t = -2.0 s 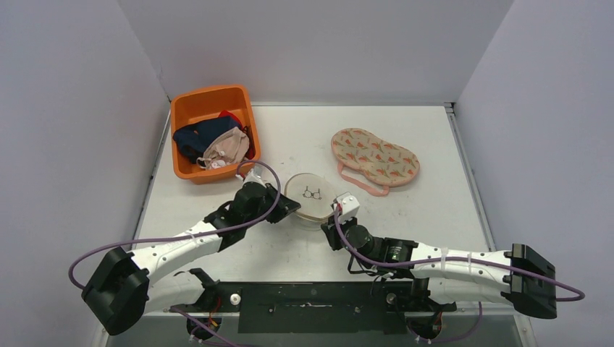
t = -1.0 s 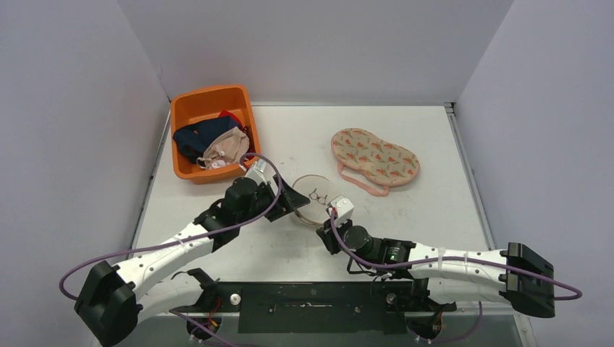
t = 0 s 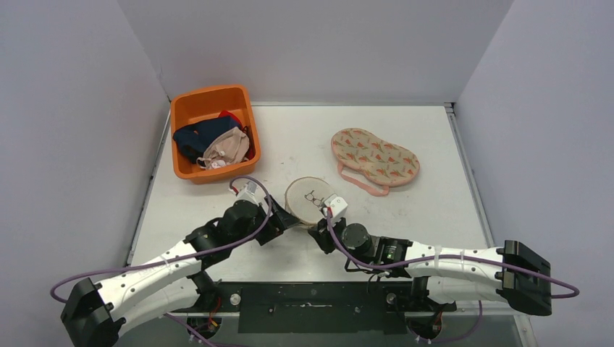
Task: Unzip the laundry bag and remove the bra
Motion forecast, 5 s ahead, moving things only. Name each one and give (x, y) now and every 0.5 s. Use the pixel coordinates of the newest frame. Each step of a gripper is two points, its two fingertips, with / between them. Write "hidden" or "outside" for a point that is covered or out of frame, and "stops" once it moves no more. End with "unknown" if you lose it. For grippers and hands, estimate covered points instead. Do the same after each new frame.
robot's left gripper: (283, 230)/(298, 220) (297, 221)/(306, 213) (296, 209)/(297, 209) (295, 207)/(296, 206) (280, 215)/(297, 201) (284, 225)/(299, 213) (295, 210)/(295, 209) (291, 207)/(292, 206) stops
robot's right gripper: (309, 230)/(311, 228) (307, 232)/(309, 230) (315, 229)/(317, 228) (324, 226)/(327, 225) (315, 226)/(317, 224) (303, 232)/(305, 230) (303, 232)/(305, 230) (316, 230)/(318, 228) (324, 227)/(327, 226) (328, 226)/(330, 225) (329, 227)/(332, 226)

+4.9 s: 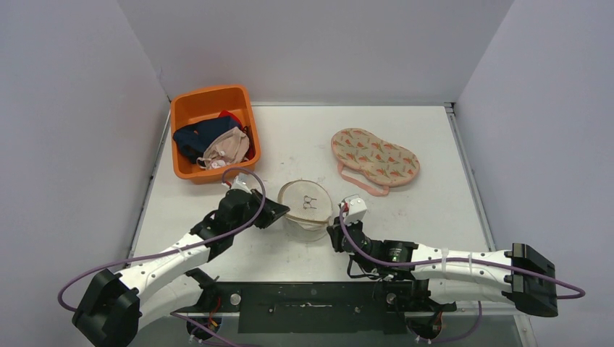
round white mesh laundry bag: (305, 209) (304, 210) (303, 209) (303, 208) (300, 207) (296, 206) (299, 195) (309, 203) (314, 208) (313, 210) (308, 207)
robot's left gripper: (287, 208)/(287, 207) (286, 209)/(287, 208) (285, 209)/(286, 208) (288, 209)/(289, 209) (285, 209)/(286, 208) (284, 209)/(284, 209) (272, 218)/(286, 207) (258, 208)/(275, 201) (276, 210)/(289, 205) (291, 209)/(293, 209) (281, 195)/(282, 195)
robot's right gripper: (329, 227)/(332, 226) (328, 229)/(338, 226) (320, 218)/(341, 219) (309, 215)/(323, 223) (309, 212)/(322, 222) (307, 214)/(315, 220) (316, 202)/(318, 203) (321, 209)/(324, 208) (329, 216)/(332, 215) (330, 217)/(332, 215) (321, 195)/(323, 194)

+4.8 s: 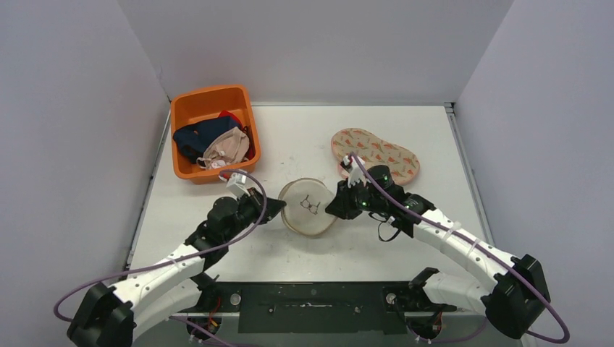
robot's left gripper: (284, 202)/(285, 202) (280, 211)/(281, 210) (281, 216)/(282, 216) (278, 211)/(286, 208) (278, 209)/(281, 209) (283, 212)/(284, 212) (296, 210)/(297, 209) (300, 210)/(300, 210) (297, 209)/(298, 209) (287, 203)/(288, 203) (277, 201)/(278, 200)
robot's right gripper: (327, 209)/(329, 208) (326, 197)/(328, 197) (326, 200)/(344, 193) (307, 213)/(323, 201) (301, 213)/(317, 202) (293, 221)/(309, 208) (297, 221)/(320, 207) (304, 221)/(322, 211) (318, 212)/(322, 210) (337, 189)/(340, 188) (349, 182)/(351, 181)

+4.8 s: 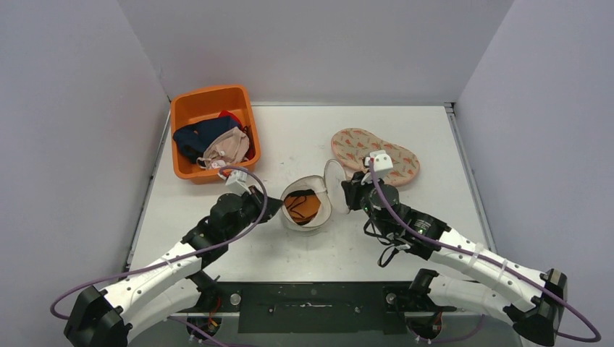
robot's left gripper: (281, 201)/(282, 200) (278, 176)/(279, 176) (276, 205)/(277, 205) (280, 204)/(281, 204) (281, 203)/(282, 203) (275, 206)/(276, 205) (265, 211)/(279, 206) (286, 221)/(292, 218) (282, 219)/(283, 219) (278, 224)/(279, 224) (277, 224)/(278, 223)
robot's right gripper: (344, 182)/(346, 181) (350, 157)/(352, 156) (349, 189)/(352, 189) (364, 184)/(386, 185) (321, 195)/(341, 189) (313, 210)/(329, 204) (310, 221)/(327, 211) (309, 227)/(317, 221) (298, 222)/(316, 205) (292, 215)/(305, 201) (299, 212)/(304, 207)

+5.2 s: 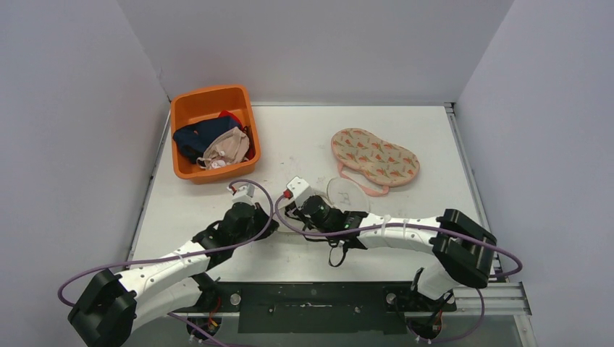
robot's left gripper: (276, 223)/(277, 223) (276, 223)/(277, 223) (278, 221)/(279, 220) (278, 221)/(279, 220) (278, 220)/(279, 220) (278, 220)/(279, 220) (278, 220)/(279, 220) (278, 221)/(279, 220) (278, 221)/(279, 221) (273, 214)/(289, 209) (276, 203)/(293, 198)
robot's right gripper: (302, 208)/(305, 205) (302, 209)/(315, 198) (300, 217)/(311, 205) (302, 212)/(315, 202) (305, 206)/(311, 201) (305, 206)/(320, 194) (302, 211)/(315, 198) (301, 210)/(310, 201) (302, 206)/(304, 204) (310, 200)/(312, 198) (310, 205)/(312, 204)

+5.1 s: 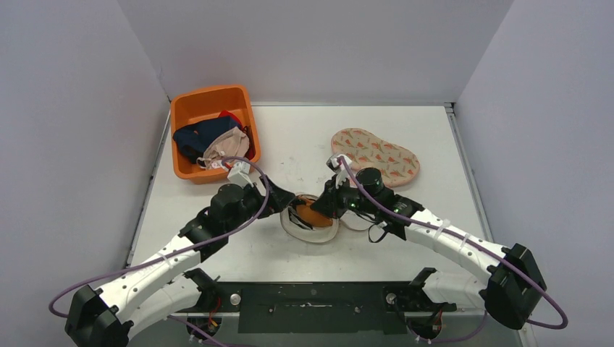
orange bra with black straps: (311, 213) (313, 202) (317, 184) (314, 189) (317, 184) (315, 191) (320, 187) (321, 189) (312, 181) (302, 173) (296, 167)
robot's left gripper: (276, 199)/(293, 194) (262, 192)/(280, 183) (269, 177)/(282, 160) (295, 183)/(311, 170) (292, 191)/(310, 176) (298, 191)/(313, 172) (307, 177)/(311, 171) (312, 176)/(313, 174) (305, 174)/(306, 173) (281, 154)/(282, 154) (280, 148)/(280, 148)
robot's right gripper: (312, 205)/(313, 204) (317, 192)/(318, 191) (321, 182)/(323, 179) (316, 188)/(318, 185) (313, 189)/(315, 186) (308, 197)/(310, 194) (307, 203)/(309, 200) (307, 204)/(309, 201) (295, 217)/(314, 186) (315, 159)/(343, 144) (337, 152)/(338, 148)

